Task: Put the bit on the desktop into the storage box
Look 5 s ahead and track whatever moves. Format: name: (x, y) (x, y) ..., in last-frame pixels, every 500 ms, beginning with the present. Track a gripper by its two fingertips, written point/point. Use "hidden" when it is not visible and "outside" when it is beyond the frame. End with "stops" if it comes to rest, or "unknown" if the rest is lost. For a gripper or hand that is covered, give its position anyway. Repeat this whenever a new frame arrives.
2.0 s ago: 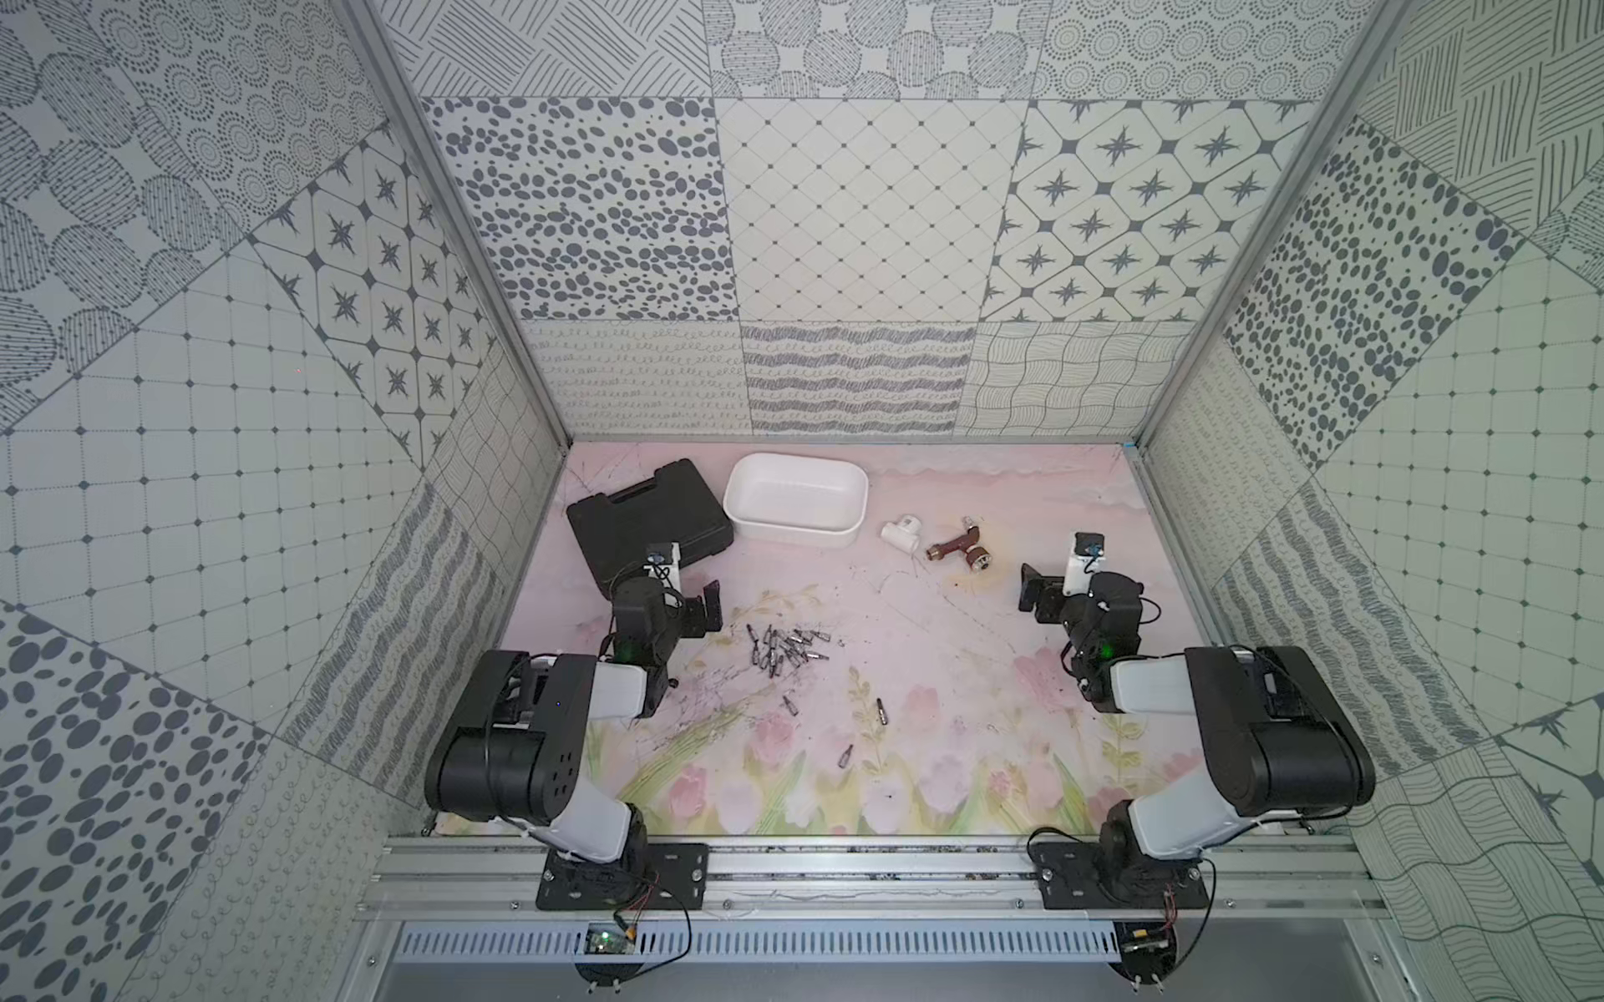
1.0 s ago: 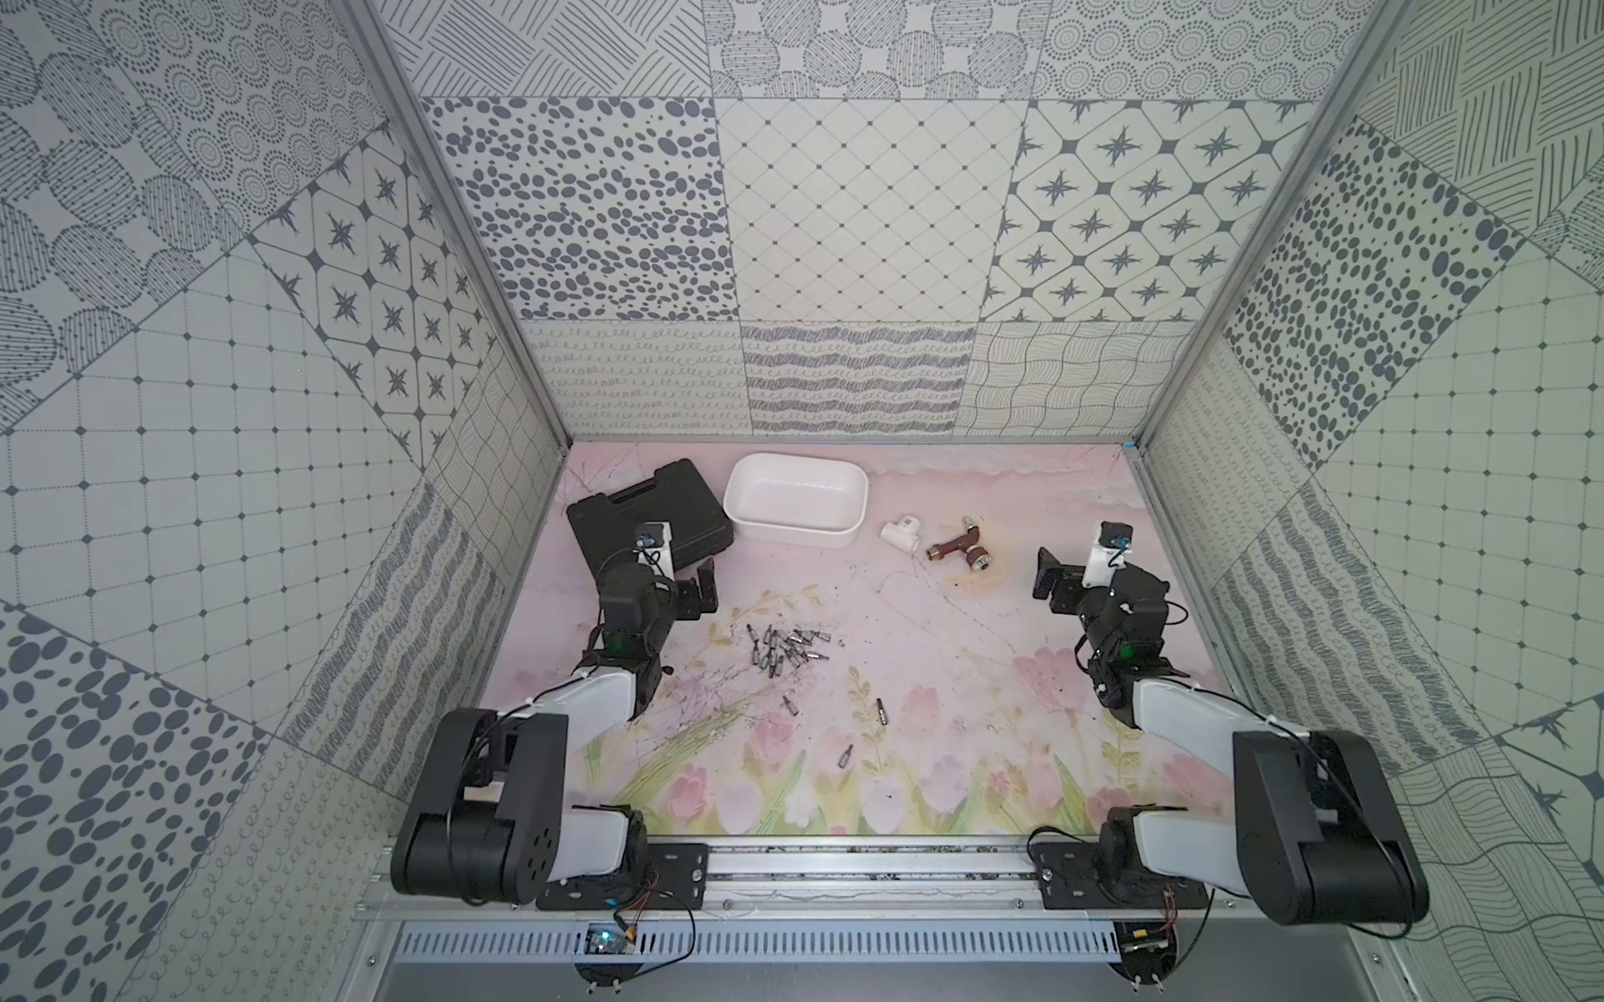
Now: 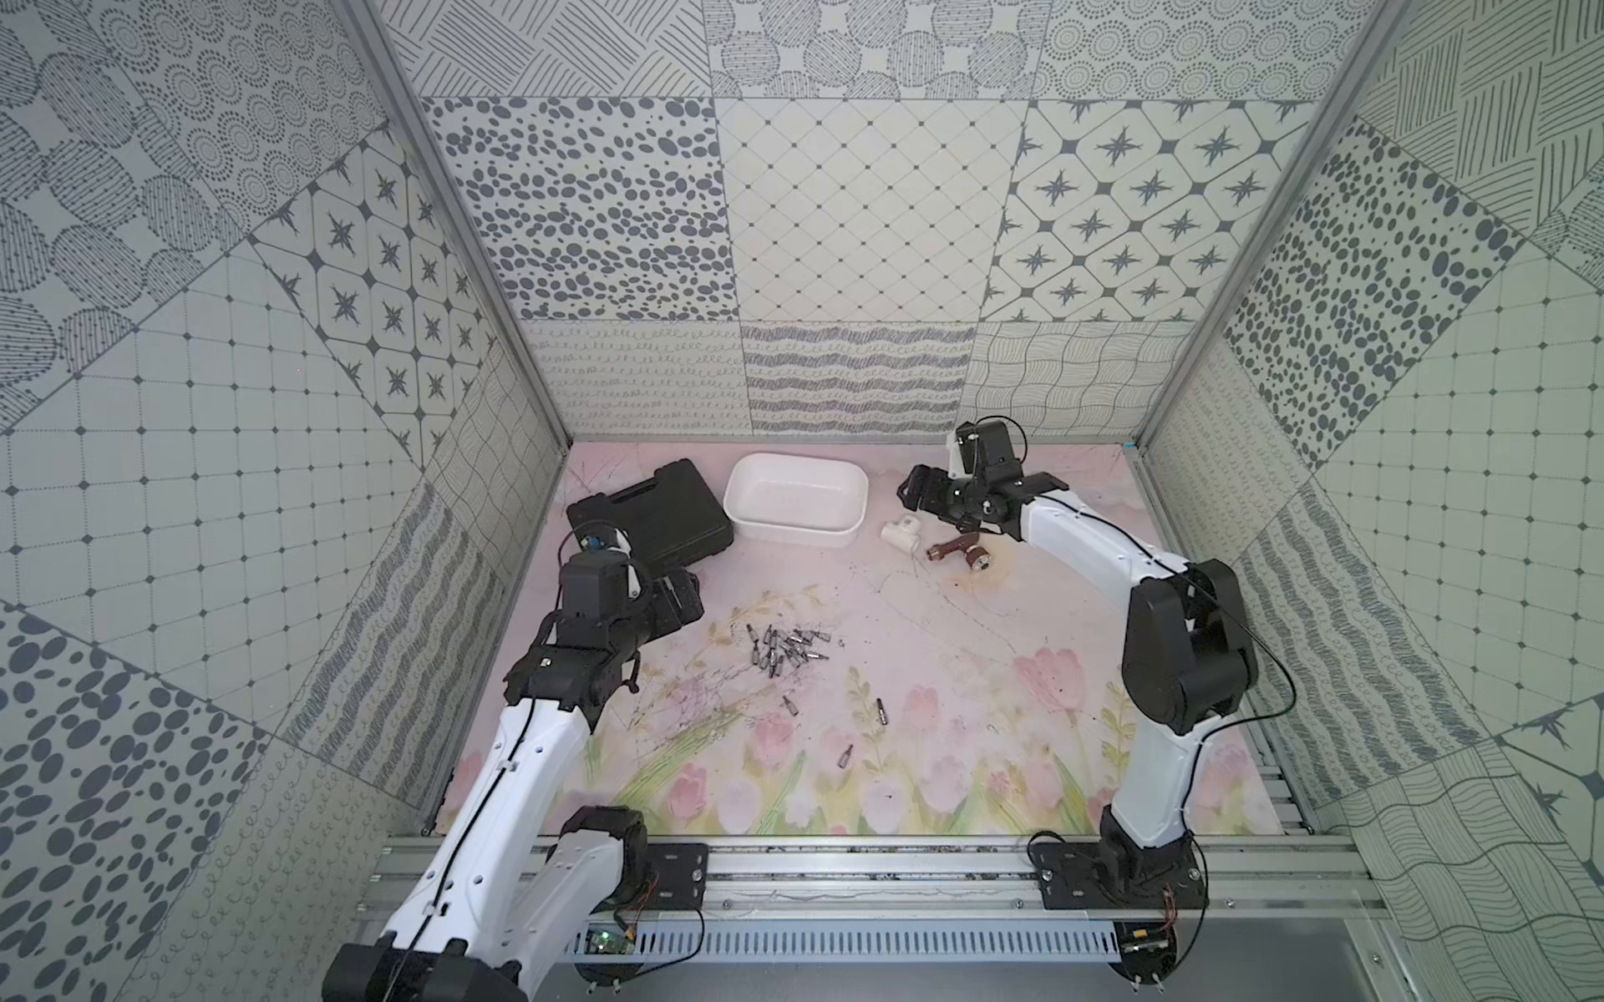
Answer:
white plastic storage box: (797, 498) (797, 498) (797, 498) (800, 496) (807, 491) (841, 513) (872, 540) (889, 559) (906, 577) stops
right gripper: (900, 501)/(917, 473) (862, 497)/(882, 475) (853, 502)/(869, 489) (861, 506)/(871, 502) (871, 506)/(881, 503) (909, 533)/(919, 531) (940, 562)/(950, 559) (952, 581)/(964, 577) (965, 600)/(977, 595) (952, 621)/(967, 606) (934, 642)/(951, 614)

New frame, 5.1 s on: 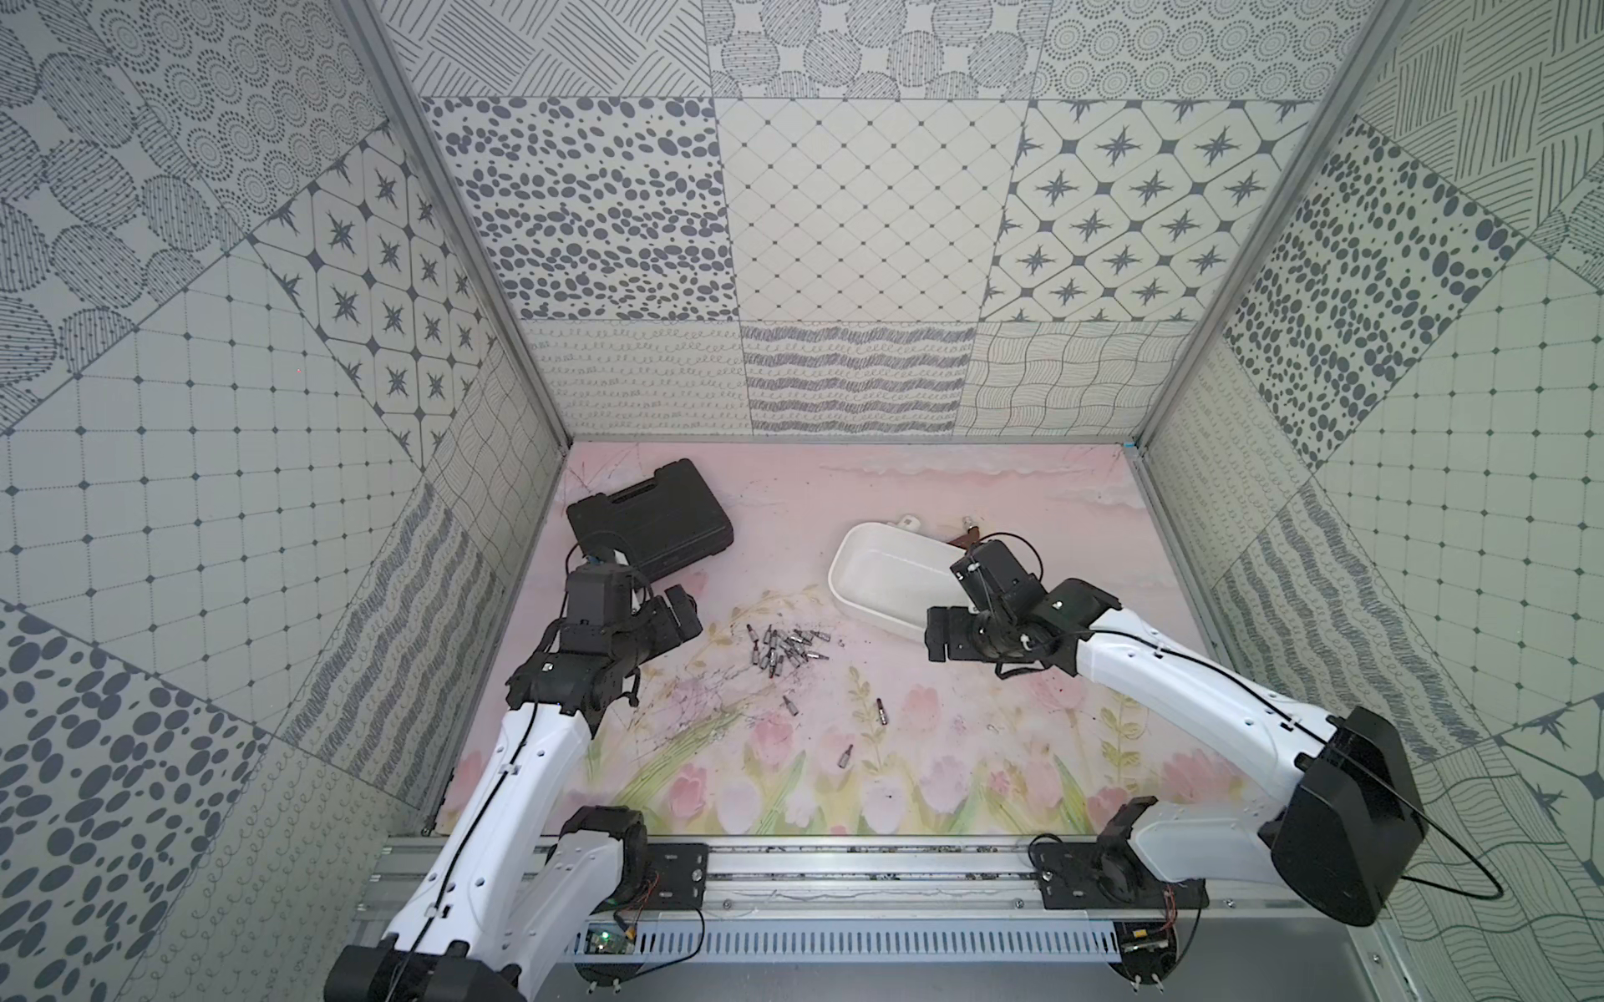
right gripper: (930, 646)/(947, 616) (891, 701)/(928, 686) (872, 721)/(907, 706) (870, 719)/(895, 709) (875, 716)/(890, 709) (877, 714)/(887, 709) (881, 701)/(891, 696) (907, 635)/(917, 631) (949, 581)/(959, 578) stops

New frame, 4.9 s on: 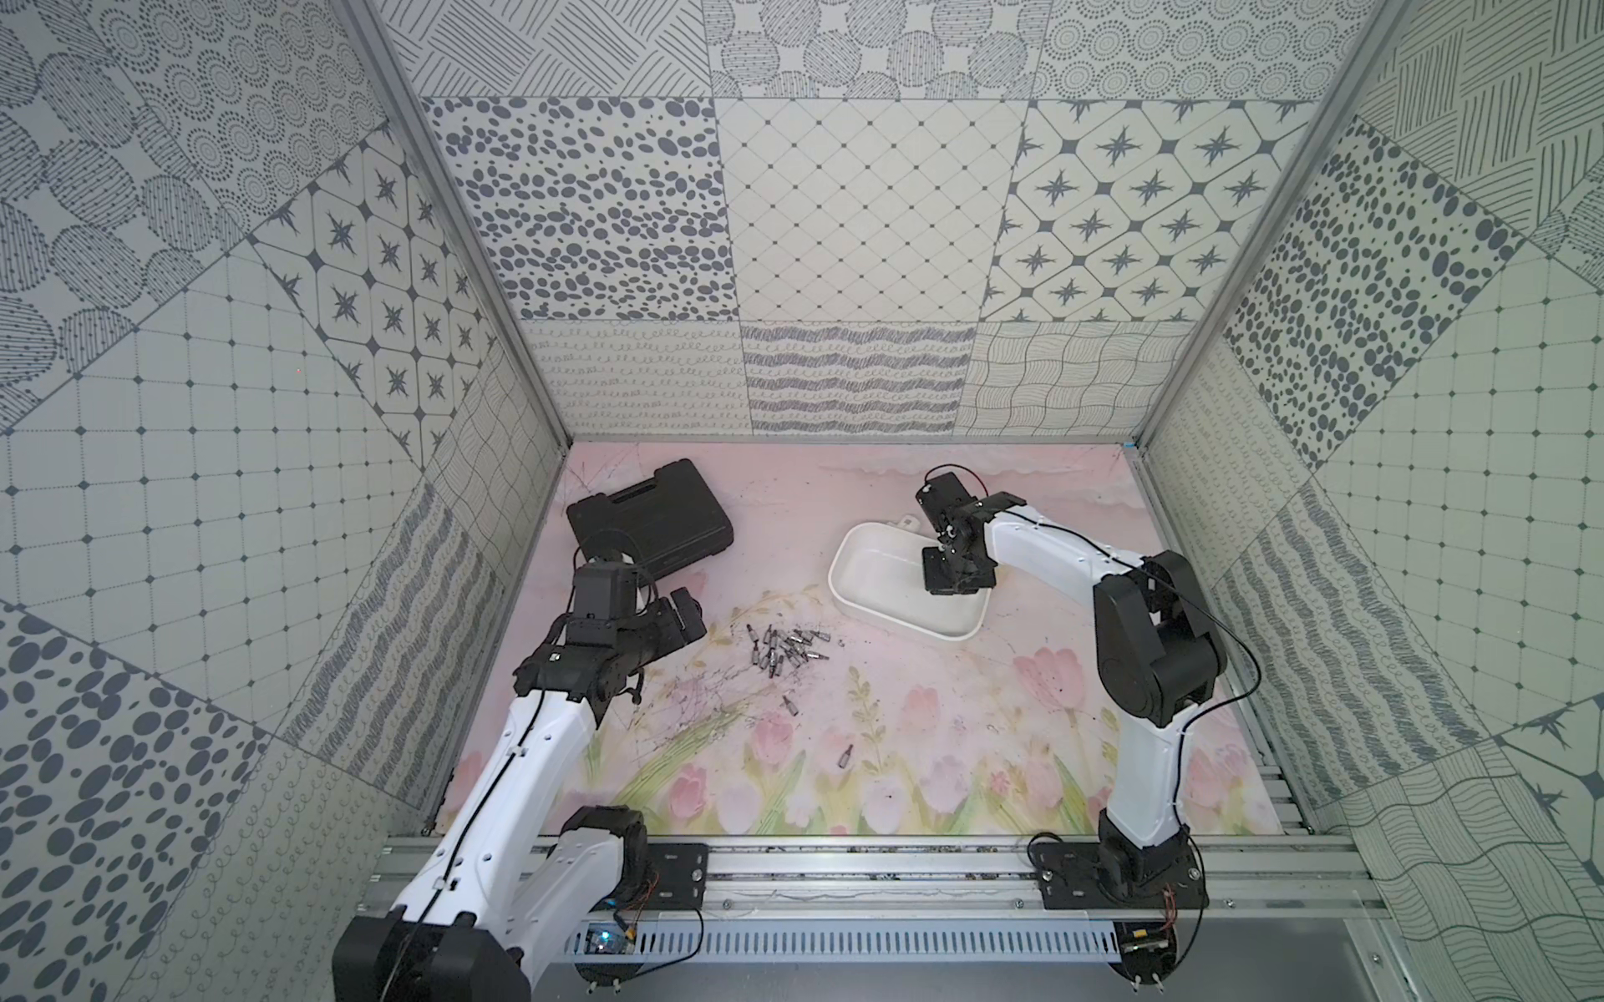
right gripper: (955, 586)/(965, 584) (957, 594)/(970, 591) (957, 581)/(979, 578) (963, 583)/(989, 576) (972, 601)/(993, 583) (937, 645)/(962, 622) (857, 720)/(892, 701) (841, 759)/(872, 742) (835, 759)/(859, 747) stops

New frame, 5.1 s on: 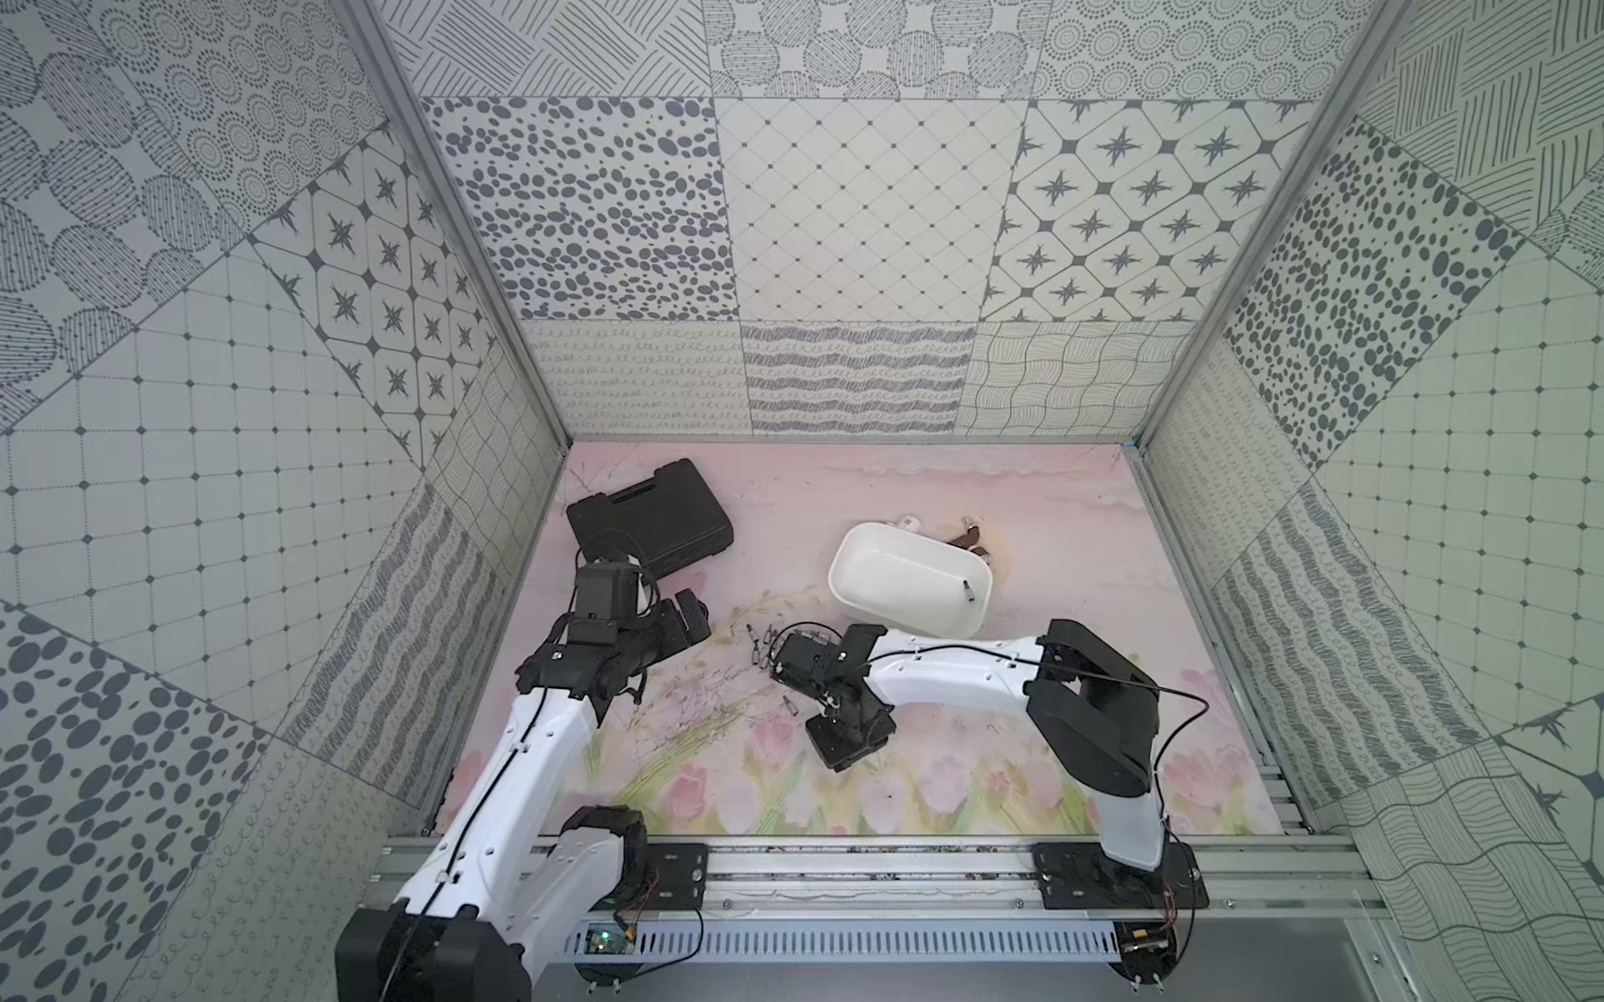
right gripper: (840, 757)/(850, 751) (841, 755)/(851, 750) (842, 754)/(852, 749) (875, 683)/(885, 678) (920, 594)/(930, 589) (942, 582)/(952, 578) (949, 583)/(958, 581) (952, 589)/(963, 586) (949, 588)/(968, 585) (944, 580)/(969, 574) (913, 577)/(949, 565)

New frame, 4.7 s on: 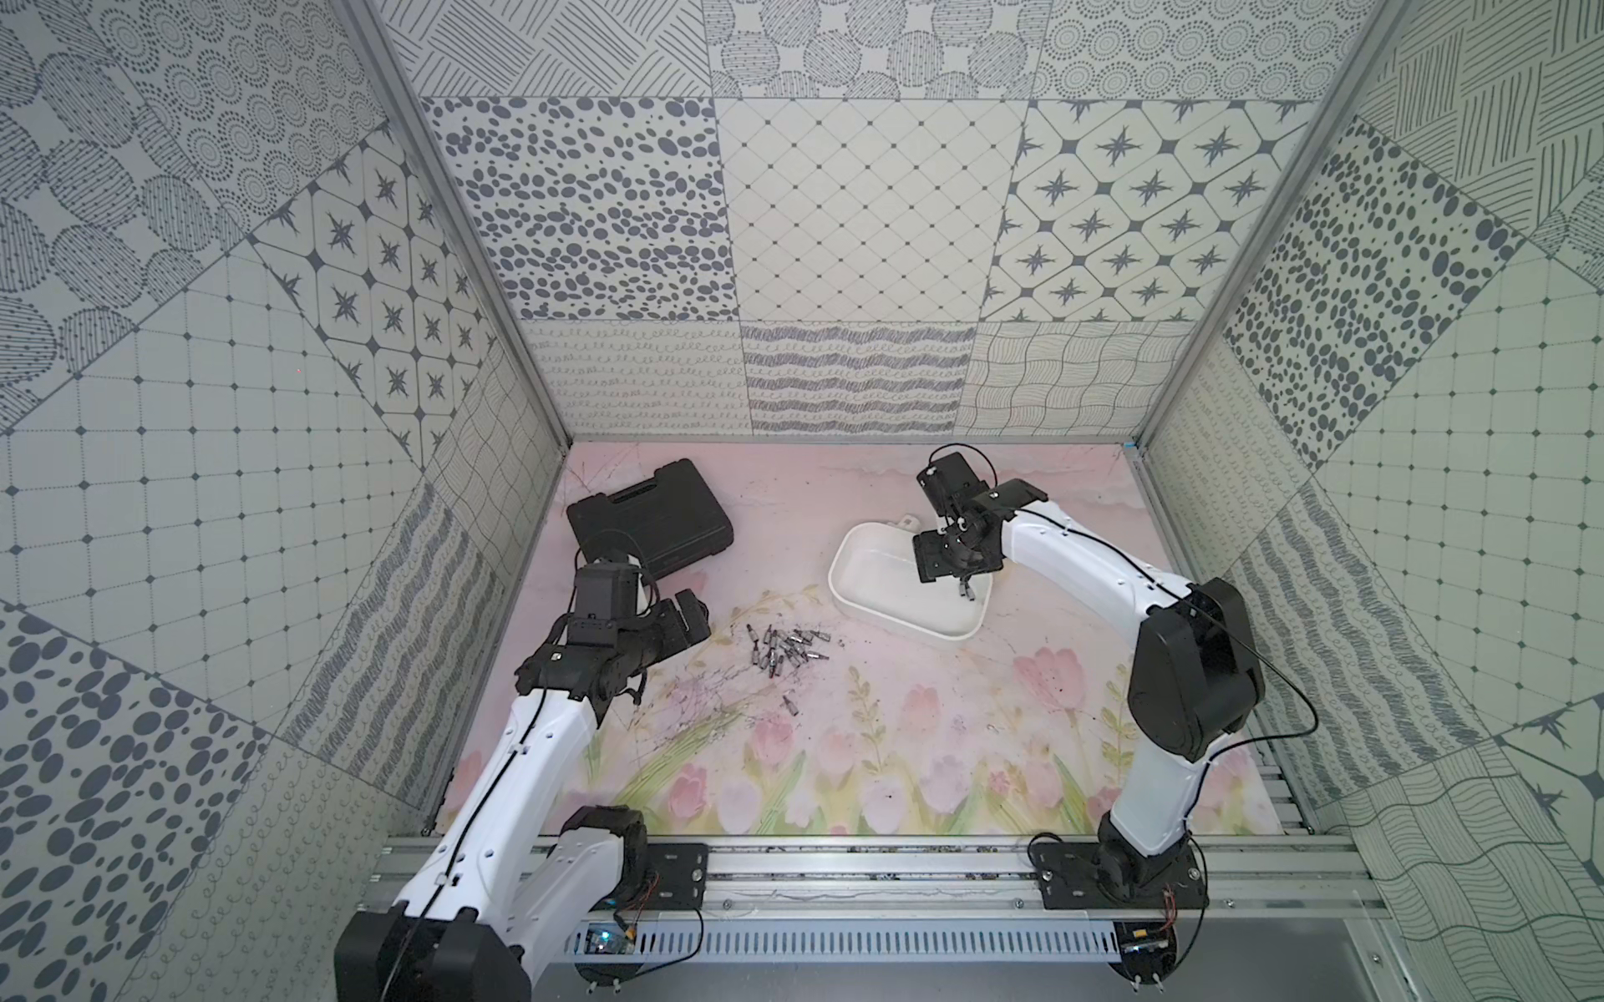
right gripper: (937, 574)/(967, 566) (897, 579)/(937, 564) (837, 619)/(877, 599) (803, 672)/(840, 652) (781, 705)/(815, 685) (778, 711)/(808, 692) (780, 712)/(802, 699) (785, 709)/(797, 701) (785, 709)/(795, 701) (788, 705)/(798, 697) (798, 691)/(808, 684)

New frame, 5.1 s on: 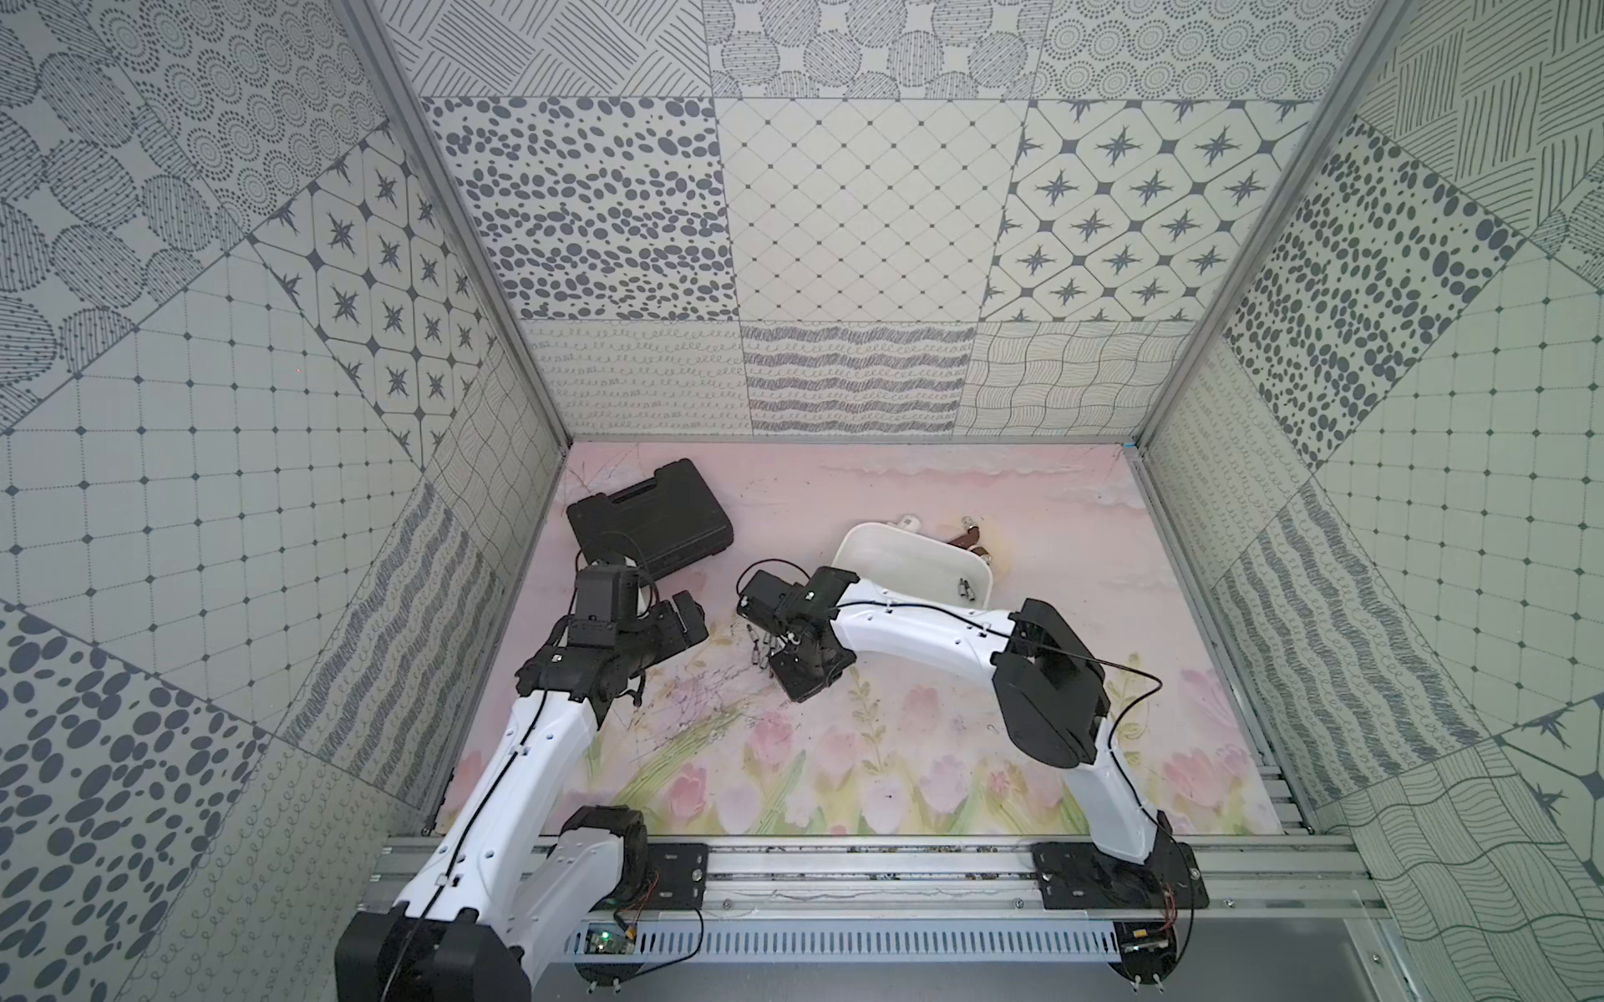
left gripper: (689, 591)/(642, 611) (689, 591)/(642, 611) (689, 591)/(642, 611) (690, 592)/(642, 612) (691, 593)/(643, 613) (692, 594)/(644, 614) (692, 594)/(644, 614) (694, 594)/(646, 614) (708, 595)/(661, 614) (737, 602)/(693, 614) (757, 611)/(714, 621)
right gripper: (802, 684)/(812, 676) (842, 624)/(852, 619) (917, 581)/(927, 576) (927, 583)/(936, 579) (936, 584)/(946, 581) (945, 586)/(955, 584) (943, 586)/(959, 584) (948, 586)/(969, 584) (967, 587)/(994, 584) (1001, 602)/(1026, 586) (1020, 619)/(1043, 591)

